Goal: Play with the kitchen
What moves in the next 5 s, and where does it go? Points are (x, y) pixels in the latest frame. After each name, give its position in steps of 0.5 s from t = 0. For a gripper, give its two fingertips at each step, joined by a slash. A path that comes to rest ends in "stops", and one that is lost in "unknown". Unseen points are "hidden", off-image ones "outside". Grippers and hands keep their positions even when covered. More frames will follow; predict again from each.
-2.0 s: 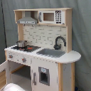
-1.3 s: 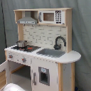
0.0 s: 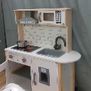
white robot gripper: outside outside outside (10, 33)/(17, 34) (15, 30)/(22, 31) (19, 28)/(27, 28) (23, 26)/(32, 27) (27, 23)/(35, 24) (30, 22)/(38, 23) (33, 21)/(41, 22) (36, 20)/(44, 21)

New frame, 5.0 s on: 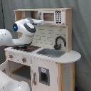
white toy microwave door: (51, 17) (51, 17) (51, 17) (51, 17) (51, 17) (51, 17) (50, 17) (50, 17) (50, 17) stops
white robot gripper: (36, 20)/(44, 21) (37, 20)/(45, 21) (38, 19)/(45, 20) (39, 19)/(41, 19) (40, 19)/(41, 19) (38, 19)/(40, 19) (37, 19)/(39, 19) (36, 19)/(38, 19) (36, 19)/(37, 20) (35, 20)/(37, 20) (33, 19)/(39, 20)

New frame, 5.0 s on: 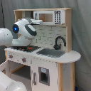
white robot gripper: (33, 19)/(39, 20) (27, 17)/(37, 18) (23, 12)/(33, 12) (16, 9)/(27, 9) (13, 9)/(23, 9) (11, 8)/(21, 8) (11, 7)/(21, 8) (10, 7)/(20, 9) (9, 7)/(18, 10) (8, 7)/(17, 10) (7, 8)/(16, 12)

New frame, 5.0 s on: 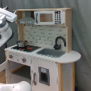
white robot gripper: (7, 8)/(16, 12) (7, 9)/(16, 13) (8, 10)/(16, 15) (10, 11)/(17, 17) (11, 11)/(18, 18) (12, 10)/(19, 18) (13, 11)/(19, 19) (15, 11)/(20, 19) (18, 11)/(23, 20) (21, 11)/(25, 19) (23, 11)/(27, 19)

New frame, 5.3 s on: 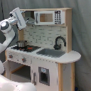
white robot gripper: (25, 11)/(29, 19) (29, 12)/(31, 18) (33, 12)/(34, 18) (35, 13)/(35, 19) (35, 13)/(35, 21) (35, 14)/(34, 23) (36, 14)/(35, 25) (36, 15)/(36, 25) (37, 15)/(36, 25) (37, 15)/(37, 26) (38, 15)/(38, 26)

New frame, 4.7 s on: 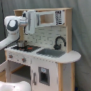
white robot gripper: (37, 15)/(37, 26) (38, 15)/(38, 26) (38, 15)/(38, 26) (38, 15)/(38, 26) (37, 14)/(38, 26) (29, 13)/(31, 25) (21, 11)/(24, 22) (14, 11)/(17, 22) (7, 11)/(11, 22) (1, 13)/(7, 22) outside

